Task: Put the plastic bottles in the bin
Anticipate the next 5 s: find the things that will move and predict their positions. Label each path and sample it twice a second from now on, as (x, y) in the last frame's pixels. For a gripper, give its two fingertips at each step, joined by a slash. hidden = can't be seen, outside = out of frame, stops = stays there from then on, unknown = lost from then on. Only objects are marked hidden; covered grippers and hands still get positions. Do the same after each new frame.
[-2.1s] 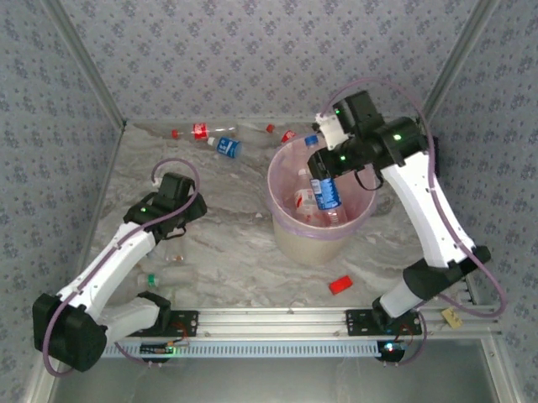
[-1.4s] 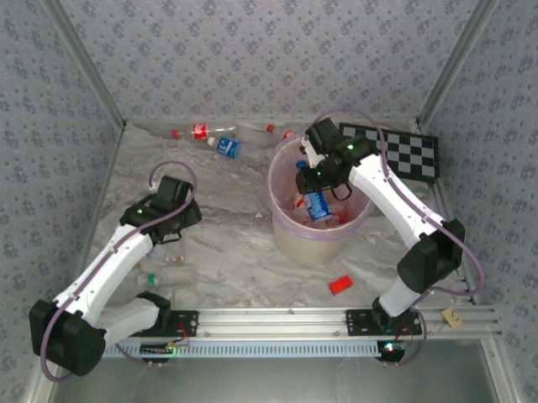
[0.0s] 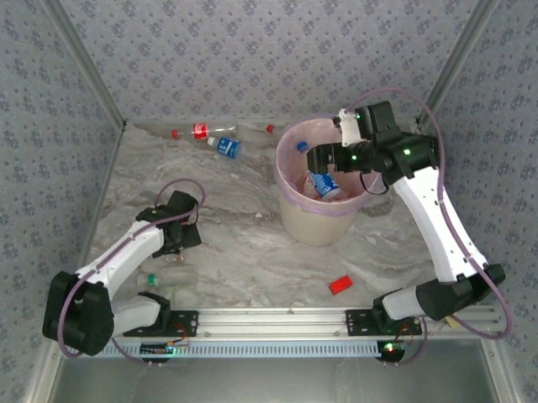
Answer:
red-capped bottle with orange label: (175, 236) (179, 230) (194, 205) (221, 163) (229, 148) (229, 140) (229, 132) (272, 122) (319, 121) (337, 153) (333, 162)
robot's left gripper: (160, 245)/(187, 237) (171, 243)/(186, 239) (182, 228)/(193, 224) (222, 181)/(230, 179) (227, 176)/(235, 175) (226, 177)/(235, 176) (210, 181)/(232, 178) (182, 210)/(209, 201) (184, 217)/(210, 208) (189, 215)/(216, 208) (189, 215)/(216, 207)
robot's right gripper: (312, 161)/(342, 157) (323, 154)/(354, 151) (313, 152)/(342, 147) (253, 146)/(278, 136) (225, 152)/(247, 143) (227, 150)/(241, 145) (229, 138)/(241, 133) (265, 103)/(276, 100) (325, 117)/(337, 115) (339, 155)/(351, 151) (331, 165)/(343, 160)

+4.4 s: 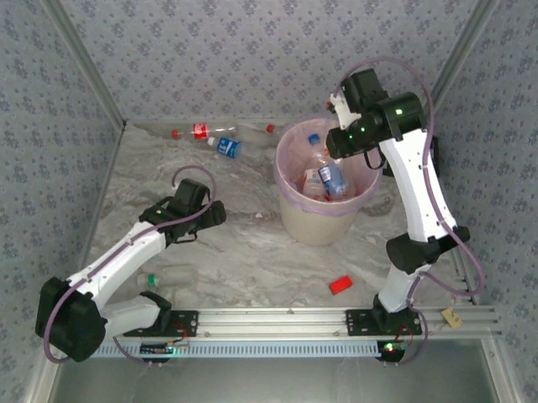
blue-capped bottle with blue label: (329, 172) (331, 179) (334, 180) (337, 180) stops
red-capped bottle with orange label: (338, 151) (335, 161) (325, 168) (315, 174) stops
small Pepsi bottle: hidden hidden hidden (149, 249) (149, 249) (149, 249) (145, 245) (161, 229) (161, 229) hidden (224, 153)
robot's left gripper: (189, 217)/(216, 209) (189, 215)/(216, 207) (190, 214)/(217, 207) (176, 216)/(206, 210) (131, 233)/(163, 223) (126, 248)/(156, 234) (131, 250)/(156, 231) (157, 238)/(179, 221) (159, 235)/(173, 224) (195, 207)/(207, 199) (223, 166)/(232, 164)
robot's right gripper: (336, 149)/(348, 145) (334, 163)/(345, 158) (316, 174)/(327, 167) (306, 183)/(326, 176) (308, 163)/(338, 154) (318, 137)/(349, 130) (319, 133)/(351, 127) (320, 132)/(351, 126) (321, 132)/(352, 127) (303, 133)/(330, 126) (248, 142)/(267, 136)

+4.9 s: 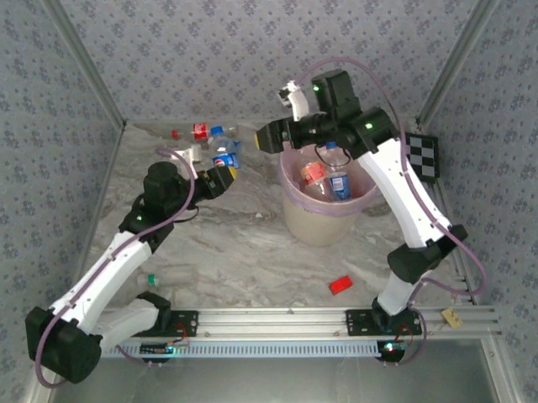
blue-capped bottle with blue label: (338, 178) (338, 178) (338, 178) (337, 178) (334, 178) (332, 177) (328, 177) stops
red-capped bottle with orange label: (314, 173) (314, 173) (314, 173) (313, 173) (311, 174) (309, 174) (307, 178) (304, 183) stops
small Pepsi bottle: (224, 154) (227, 149) (231, 144) (243, 142) (287, 153) (332, 165) (347, 170) stops
robot's left gripper: (221, 169)/(230, 166) (228, 166)/(237, 165) (228, 165)/(237, 164) (221, 170)/(239, 168) (219, 182)/(240, 179) (217, 186)/(238, 182) (216, 188)/(238, 184) (216, 190)/(238, 187) (197, 200)/(226, 190) (171, 269)/(194, 245) (172, 290)/(188, 261)
robot's right gripper: (257, 140)/(277, 134) (227, 144)/(246, 139) (226, 146)/(237, 144) (248, 123)/(258, 120) (349, 112)/(363, 111) (345, 152)/(358, 149) (339, 169)/(351, 166) (332, 166)/(354, 159) (323, 152)/(351, 143) (314, 126)/(341, 121) (314, 125)/(340, 120)

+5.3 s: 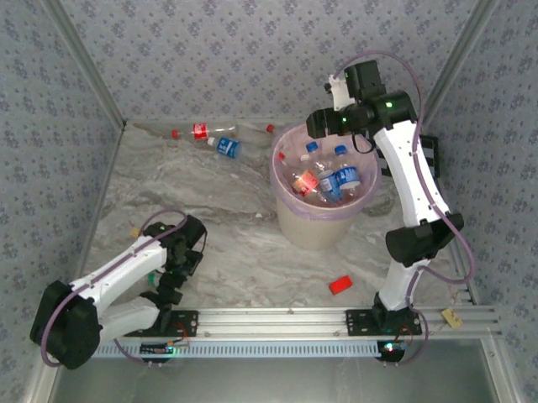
clear bottle with green and white label: (170, 277) (171, 274) hidden (239, 152) (247, 152) (270, 143) (321, 125) (344, 145) (344, 156) (346, 129) (330, 133)
robot's left gripper: (175, 294)/(190, 266) (181, 276)/(190, 261) (210, 199)/(223, 190) (237, 170)/(249, 168) (243, 171)/(255, 171) (238, 173)/(262, 175) (244, 165)/(268, 166) (256, 163)/(282, 163) stops
robot's right gripper: (313, 128)/(339, 123) (315, 125)/(341, 121) (301, 121)/(322, 118) (244, 125)/(266, 121) (236, 134)/(251, 132) (243, 128)/(252, 126) (338, 89)/(350, 88) (335, 125)/(347, 123) (325, 149)/(335, 147) (341, 99)/(353, 96) (318, 114)/(326, 108)

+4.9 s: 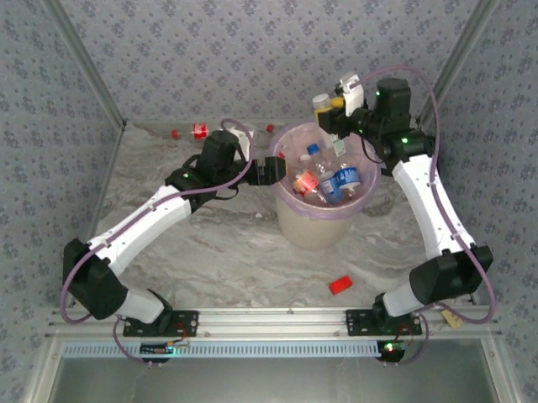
blue-capped bottle with blue label: (326, 180) (323, 183) (318, 186) stops
small Pepsi bottle: (346, 175) (344, 178) (342, 187) stops
clear bottle with green and white label: (330, 132) (329, 143) (323, 154) stops
cream bin with pink liner: (322, 185) (320, 186) (314, 189) stops
robot's left gripper: (256, 163)/(283, 163) (258, 163)/(285, 162) (260, 165)/(286, 164) (260, 165)/(286, 164) (258, 165)/(285, 164) (258, 165)/(285, 164) (258, 157)/(285, 156) (203, 146)/(229, 130) (202, 167)/(220, 145) (222, 159)/(236, 138) (228, 163)/(237, 149)
robot's right gripper: (319, 111)/(327, 105) (314, 128)/(320, 121) (301, 146)/(308, 137) (300, 144)/(317, 124) (310, 129)/(315, 125) (298, 142)/(301, 139) (300, 133)/(311, 125) (314, 122)/(334, 113) (328, 145)/(353, 138) (340, 150)/(366, 145) (347, 153)/(374, 149)

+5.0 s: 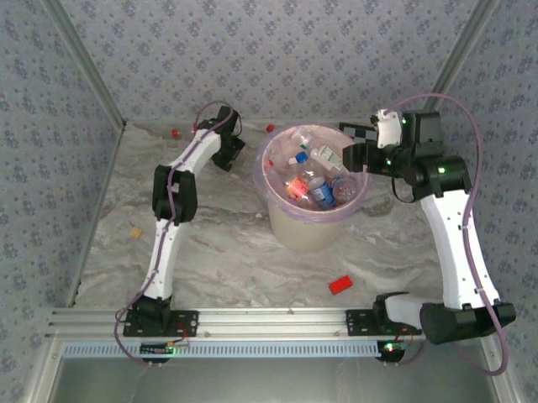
white-capped bottle with blue label: hidden hidden hidden (280, 128) (298, 154) (316, 181) stops
robot's left gripper: (228, 163)/(237, 149) (216, 156)/(224, 143) (209, 128)/(222, 118) (286, 147)/(299, 140) (296, 160)/(329, 150) (228, 136)/(260, 123) (187, 156)/(211, 138) (182, 165)/(198, 143) (184, 156)/(194, 131) (195, 146)/(199, 121) (199, 145)/(199, 122)
robot's right gripper: (347, 153)/(374, 149) (349, 153)/(375, 149) (350, 142)/(376, 140) (339, 136)/(364, 134) (337, 131)/(363, 127) (319, 156)/(338, 149) (316, 167)/(334, 160) (328, 152)/(354, 145) (327, 164)/(353, 158) (334, 169)/(360, 163) (341, 169)/(367, 164)

